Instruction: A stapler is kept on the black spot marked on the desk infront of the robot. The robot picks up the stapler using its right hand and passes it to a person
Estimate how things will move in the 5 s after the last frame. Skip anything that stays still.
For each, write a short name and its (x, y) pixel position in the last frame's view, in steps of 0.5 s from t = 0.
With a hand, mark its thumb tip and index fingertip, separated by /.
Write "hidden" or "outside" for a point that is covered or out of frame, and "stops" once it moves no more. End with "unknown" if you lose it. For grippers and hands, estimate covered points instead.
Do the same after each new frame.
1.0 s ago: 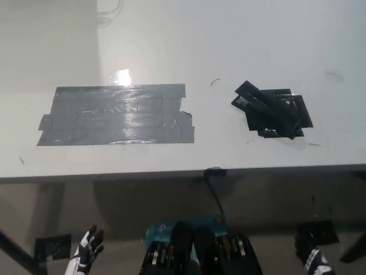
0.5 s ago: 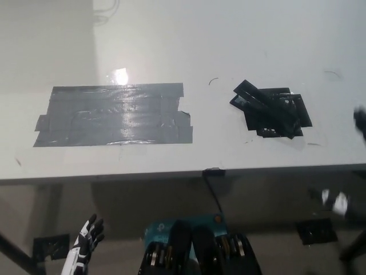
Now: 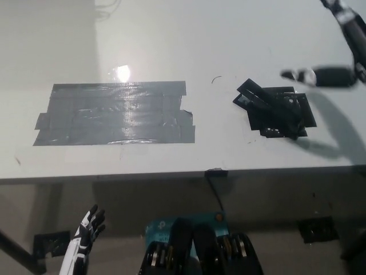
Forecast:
black stapler: (269, 109) (269, 109) (269, 109) (269, 109) (269, 109) (269, 109) (269, 109) (269, 109) (266, 112) (266, 113) (271, 100)
left robot hand: (96, 205)/(104, 211) (96, 199)/(103, 204) (95, 197)/(103, 202) (95, 195)/(103, 201) (96, 193)/(104, 198) (96, 192)/(104, 197) (97, 192)/(105, 197) (99, 191)/(106, 196) (97, 190)/(106, 195) (98, 186)/(107, 192) (100, 180)/(111, 188)
right robot hand: (281, 74)/(315, 0) (264, 67)/(278, 0) (261, 91)/(270, 31) (259, 114)/(267, 61) (262, 126)/(269, 76) (261, 124)/(268, 74) (253, 120)/(259, 72) (250, 123)/(254, 74) (249, 120)/(259, 92) (251, 121)/(255, 88) (260, 104)/(266, 80)

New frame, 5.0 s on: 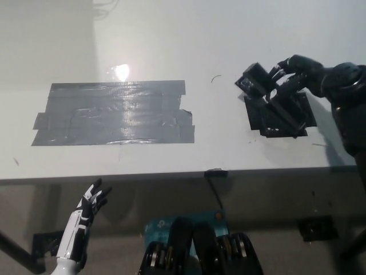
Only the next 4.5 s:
black stapler: (272, 99) (269, 89) (251, 89) (230, 54) (207, 27) (180, 31) (175, 33) (177, 2) hidden hidden
left robot hand: (101, 179)/(111, 188) (103, 176)/(113, 185) (104, 178)/(114, 187) (105, 181)/(115, 190) (106, 183)/(115, 192) (108, 185)/(117, 193) (110, 185)/(119, 194) (110, 186)/(119, 194) (110, 193)/(118, 202) (109, 201)/(117, 209)
right robot hand: (260, 103)/(266, 79) (258, 88)/(271, 65) (244, 81)/(262, 71) (222, 43)/(241, 34) (197, 10)/(215, 1) (172, 25)/(184, 9) (176, 66)/(184, 22) (199, 43)/(211, 6) (236, 79)/(248, 38) (268, 143)/(273, 82)
human hand: outside outside (238, 26)/(221, 65) (236, 60)/(229, 97) (235, 69)/(227, 102) (225, 54)/(211, 83) (209, 42)/(202, 62) (200, 5)/(191, 25) outside outside

